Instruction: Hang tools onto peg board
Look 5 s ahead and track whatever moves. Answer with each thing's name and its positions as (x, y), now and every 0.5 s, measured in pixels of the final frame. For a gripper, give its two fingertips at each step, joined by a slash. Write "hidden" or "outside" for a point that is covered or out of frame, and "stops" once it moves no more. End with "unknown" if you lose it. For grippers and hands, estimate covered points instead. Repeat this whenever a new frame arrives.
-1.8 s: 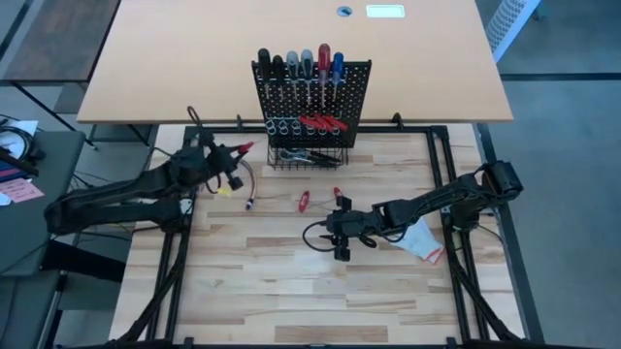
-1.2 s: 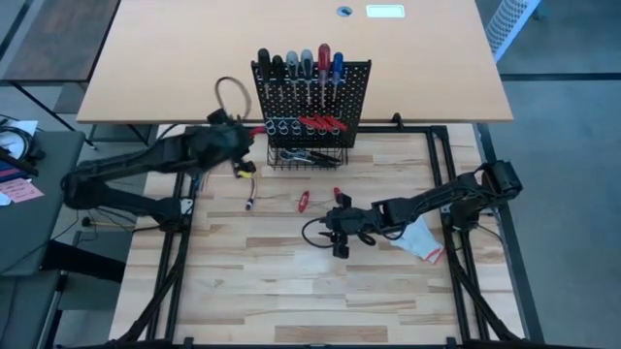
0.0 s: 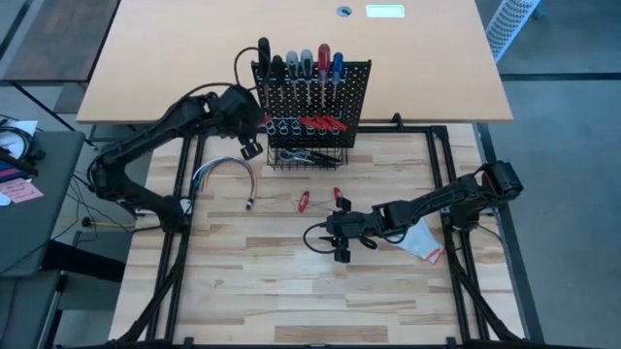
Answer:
red T-handle hex key: (336, 197) (336, 197) (336, 197) (336, 197) (336, 197) (334, 198) (330, 201) (323, 209) (315, 222) (314, 230) (313, 238)
robot's left gripper: (253, 125)/(255, 128) (259, 129)/(260, 132) (249, 128)/(252, 138) (226, 149)/(231, 158) (242, 182)/(245, 191) (274, 198)/(277, 209) (298, 211)/(301, 221) (305, 212)/(309, 222) (314, 230)/(315, 242) (314, 236)/(314, 237) (312, 237)/(312, 237)
robot's right gripper: (320, 238)/(320, 228) (320, 238)/(321, 228) (320, 238)/(321, 227) (326, 237)/(327, 226) (341, 205)/(347, 194) (341, 208)/(346, 199) (336, 207)/(338, 203) (332, 207)/(333, 201) (314, 219)/(315, 214) (314, 223)/(315, 219) (319, 231)/(322, 215)

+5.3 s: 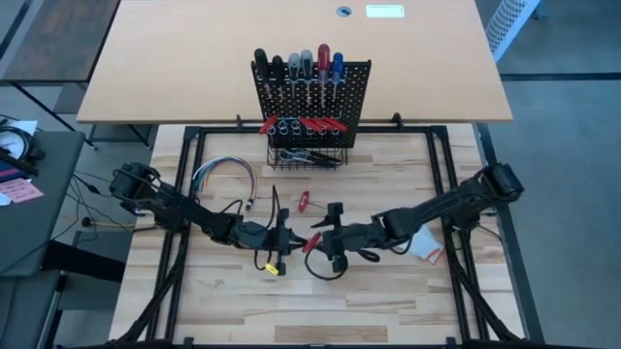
red T-handle hex key: (312, 242) (312, 240) (311, 171) (297, 129) (297, 124) (300, 123) stops
robot's left gripper: (312, 242)/(312, 242) (312, 240)/(312, 240) (296, 224)/(297, 230) (295, 228)/(296, 234) (295, 228)/(296, 234) (295, 228)/(296, 234) (295, 228)/(297, 234) (296, 228)/(297, 234) (299, 228)/(300, 235) (292, 221)/(294, 228) (289, 222)/(291, 229)
robot's right gripper: (312, 244)/(312, 225) (316, 245)/(315, 240) (317, 173)/(318, 170) (305, 133)/(306, 130) (305, 127)/(306, 124) (306, 125)/(307, 122) stops

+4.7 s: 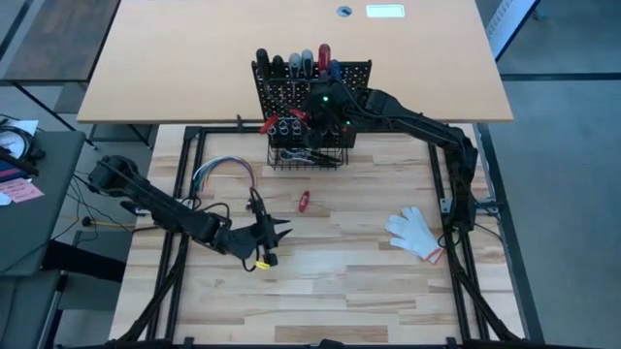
red T-handle hex key: (299, 118) (303, 122) (306, 125) (303, 138) (313, 156) (303, 201) (291, 240) (290, 235) (285, 236) (282, 235) (280, 233)
robot's left gripper: (290, 221)/(292, 228) (289, 222)/(291, 228) (289, 220)/(291, 227) (282, 216)/(284, 223) (279, 218)/(281, 224) (285, 229)/(287, 236) (290, 236)/(291, 243) (290, 238)/(291, 241) (288, 236)/(288, 236) (278, 236)/(278, 236) (278, 236)/(278, 236)
robot's right gripper: (304, 121)/(306, 116) (310, 125)/(312, 120) (311, 125)/(313, 120) (313, 138)/(314, 134) (316, 151)/(317, 147) (312, 224)/(311, 221) (300, 236)/(299, 232) (299, 233)/(298, 229) (306, 234)/(304, 226) (292, 233)/(290, 218) (289, 238)/(287, 222)

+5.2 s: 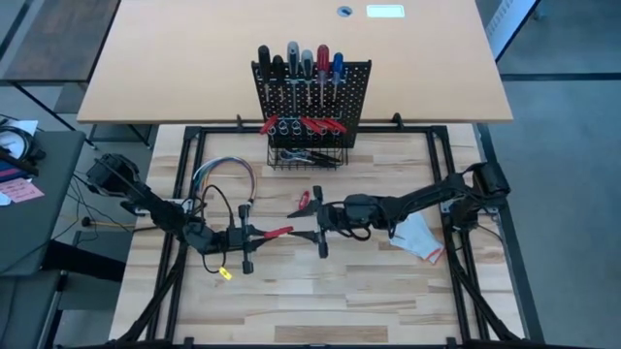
red T-handle hex key: (278, 233) (279, 233) (279, 233) (278, 233) (278, 234) (278, 234) (279, 227) (284, 189) (290, 150) (291, 126) (292, 120)
robot's right gripper: (288, 234)/(287, 219) (289, 236)/(288, 227) (287, 236)/(286, 228) (287, 240)/(285, 227) (279, 244)/(277, 235) (280, 241)/(278, 227) (279, 236)/(279, 232) (291, 210)/(292, 206) (298, 154)/(300, 151) (289, 121)/(291, 118) (294, 118)/(296, 116)

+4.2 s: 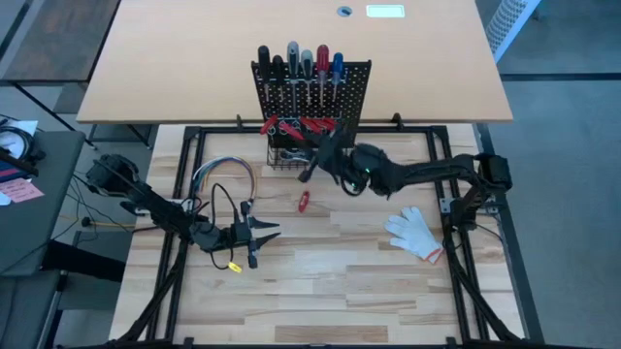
red T-handle hex key: (292, 135) (290, 120) (293, 121) (295, 124) stops
red T-handle hex key: (307, 203) (307, 203) (307, 203) (307, 203) (307, 203) (307, 203) (307, 203) (305, 203) (302, 206) (299, 215) (320, 258)
robot's left gripper: (280, 226)/(281, 233) (280, 227)/(281, 234) (280, 227)/(281, 234) (280, 227)/(281, 234) (280, 227)/(281, 233) (280, 227)/(281, 234) (280, 227)/(281, 233) (280, 227)/(281, 233) (280, 227)/(281, 233) (280, 230)/(281, 237) (293, 244)/(293, 253)
robot's right gripper: (294, 134)/(296, 131) (290, 119)/(292, 117) (296, 119)/(298, 117) (297, 122)/(299, 119) (294, 136)/(302, 124) (300, 178)/(305, 160) (309, 229)/(309, 215) (307, 214)/(309, 205) (308, 208)/(309, 205) (301, 217)/(301, 217) (321, 255)/(321, 255)

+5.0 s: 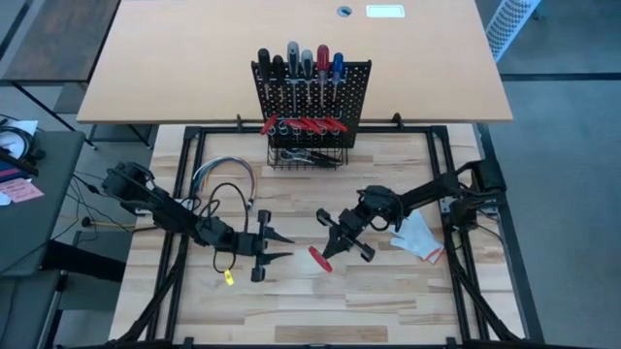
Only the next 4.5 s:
red T-handle hex key: (320, 258) (319, 259) (320, 261) (310, 244) (278, 175) (281, 133) stops
robot's left gripper: (293, 244)/(293, 253) (318, 249)/(316, 266) (318, 259)/(317, 269) (310, 244)/(310, 248) (276, 173)/(278, 176) (277, 125)/(280, 127) (277, 119)/(279, 121) (277, 118)/(279, 120) (274, 115)/(280, 122) (256, 131)/(263, 141)
robot's right gripper: (321, 255)/(321, 255) (320, 259)/(320, 259) (320, 260)/(320, 260) (314, 241)/(310, 237) (311, 180)/(311, 174) (327, 221)/(326, 214) (326, 221)/(326, 214) (326, 221)/(326, 214) (326, 221)/(326, 214) (341, 209)/(341, 202)

